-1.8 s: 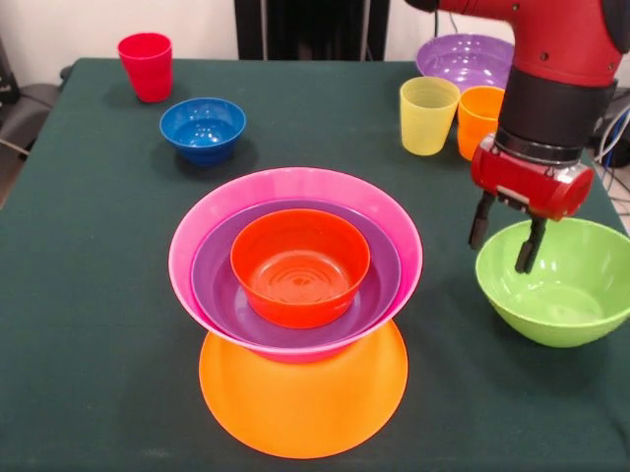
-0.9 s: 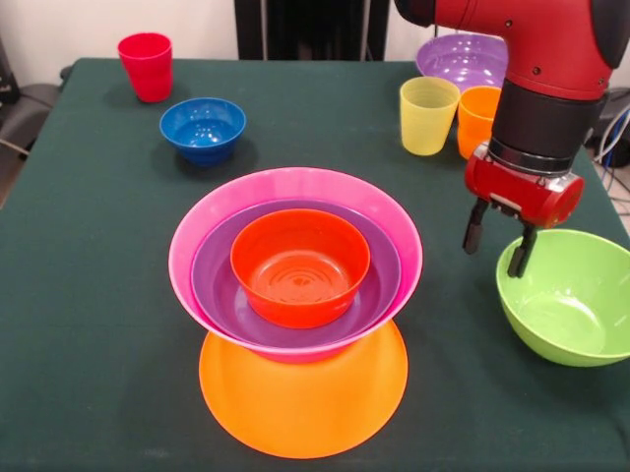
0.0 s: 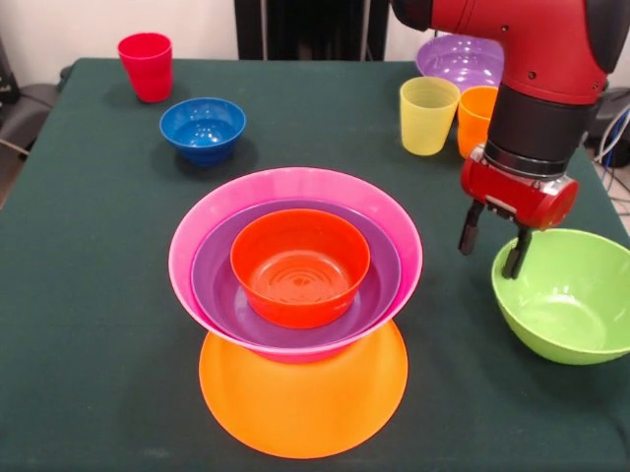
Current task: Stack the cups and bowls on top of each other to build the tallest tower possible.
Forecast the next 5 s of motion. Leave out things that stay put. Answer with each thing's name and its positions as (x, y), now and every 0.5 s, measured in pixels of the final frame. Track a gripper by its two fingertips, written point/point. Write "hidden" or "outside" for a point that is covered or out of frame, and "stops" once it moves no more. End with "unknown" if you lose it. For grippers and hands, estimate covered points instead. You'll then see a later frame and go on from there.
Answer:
green bowl: (572, 296) (569, 301) (566, 296) (498, 236) (479, 179) (532, 149) (549, 134) (545, 120) (535, 107) (486, 107) (388, 121)
large pink bowl: (295, 265) (295, 265) (295, 265) (294, 265) (278, 266) stops
wide purple dish: (296, 275) (296, 275) (296, 275) (295, 275) (279, 277) stops
red bowl: (300, 267) (300, 267) (300, 267) (300, 267) (283, 269) stops
gripper: (500, 275)/(473, 259) (499, 270)/(498, 270) (494, 255)/(494, 255) (432, 203)/(432, 203) (422, 135)/(422, 135) (477, 106)/(477, 106) (495, 102)/(495, 102) (480, 85)/(480, 85) (467, 74)/(467, 74) (411, 71)/(411, 71) (305, 83)/(305, 83)

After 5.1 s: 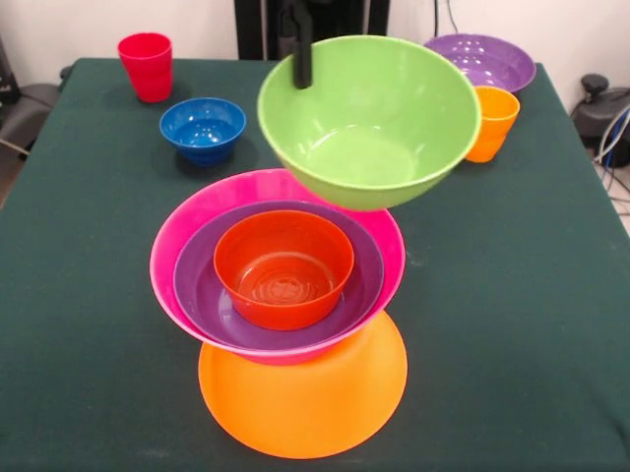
green bowl: (369, 123) (365, 139) (380, 165) (366, 181) (356, 187) (335, 189) (297, 188) (273, 187) (286, 186) (305, 187) (319, 199)
gripper: (292, 84)/(292, 84) (289, 100)/(289, 100) (305, 136)/(305, 136) (288, 150)/(288, 150) (271, 155)/(271, 155) (258, 155)/(258, 155) (220, 152)/(220, 152) (201, 152)/(201, 152) (212, 152)/(212, 152) (228, 153)/(228, 153) (247, 172)/(247, 172)

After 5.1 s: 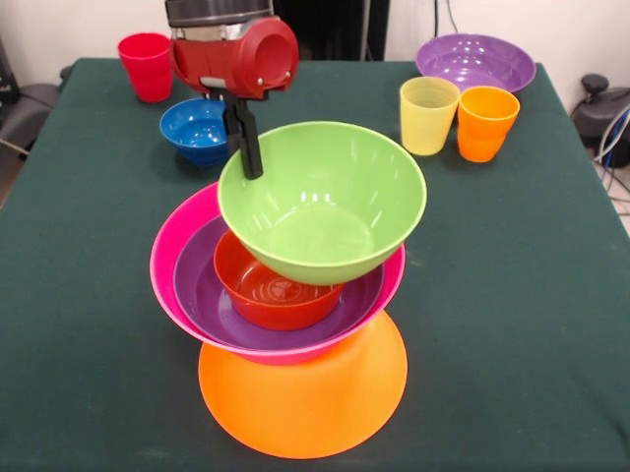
green bowl: (322, 203) (311, 208) (304, 210) (303, 211) (301, 212) (298, 214) (296, 218) (293, 229) stops
gripper: (248, 176)/(248, 176) (242, 182)/(242, 182) (235, 182)/(235, 182) (235, 183)/(235, 183) (234, 184)/(234, 184) (227, 186)/(227, 186) (227, 192)/(227, 192) (248, 207)/(219, 199) (235, 211)/(206, 203) (212, 179)/(181, 172) (197, 121)/(164, 117)

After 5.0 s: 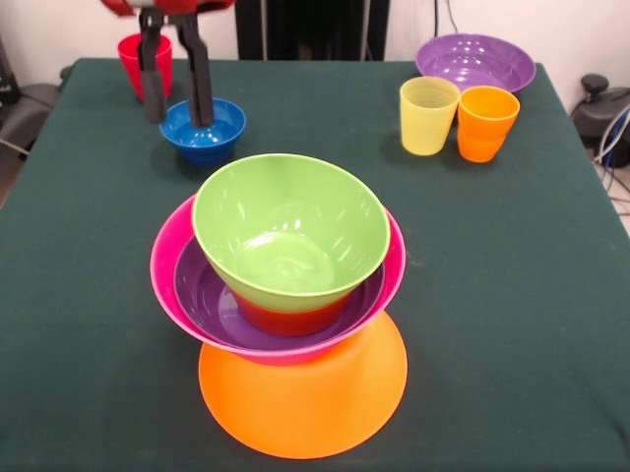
gripper: (197, 121)/(164, 117) (235, 65)/(199, 63) (288, 62)/(251, 59) (324, 66)/(288, 63) (354, 59)/(318, 56) (396, 56)/(362, 55) (408, 71)/(377, 71) (418, 64)/(389, 65) (426, 56)/(398, 57) (416, 52)/(390, 54) (422, 43)/(398, 46)

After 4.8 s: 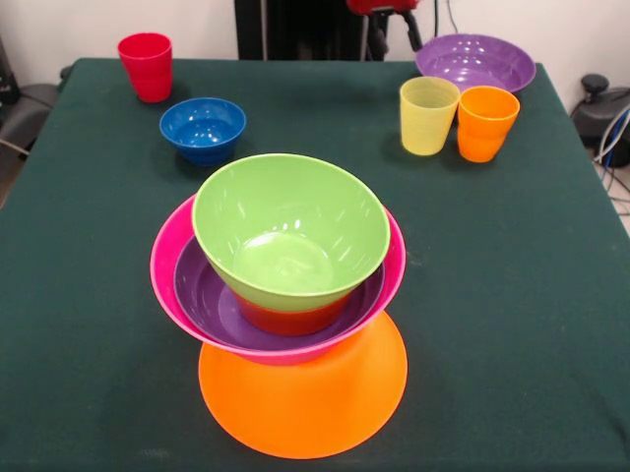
gripper: (417, 49)/(392, 51) (424, 35)/(400, 38) (430, 33)/(406, 36) (454, 36)/(429, 41) (459, 42)/(435, 48) (453, 50)/(430, 56) (437, 55)/(414, 61) (422, 57)/(398, 62) (420, 56)/(397, 62) (424, 51)/(402, 55) (430, 37)/(408, 41)

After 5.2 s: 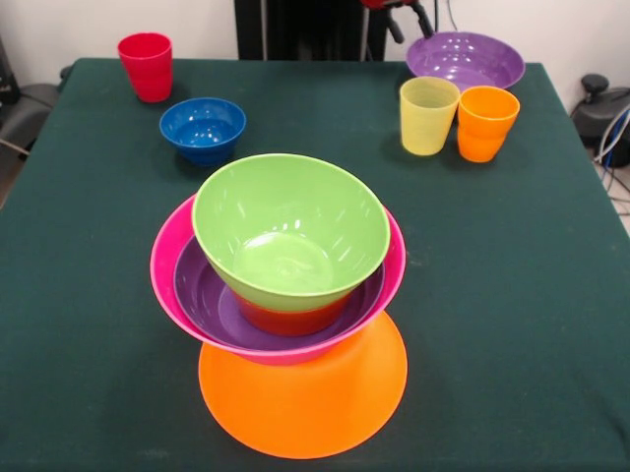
glossy purple bowl: (466, 66) (466, 66) (466, 66) (466, 66) (462, 66) (461, 70) (448, 62) (447, 41) (440, 22) (441, 6) (446, 2)
yellow cup: (428, 116) (428, 116) (428, 116) (428, 116) (428, 116) (428, 116) (421, 118) (380, 148) (365, 145) stops
orange cup: (487, 124) (487, 124) (487, 124) (487, 124) (487, 124) (487, 124) (488, 126) (471, 127) stops
gripper: (429, 36)/(408, 40) (428, 42)/(406, 47) (429, 46)/(408, 52) (424, 65)/(403, 70) (417, 72)/(417, 72) (414, 73)/(414, 73) (400, 61)/(400, 61) (401, 28)/(401, 28) outside outside outside

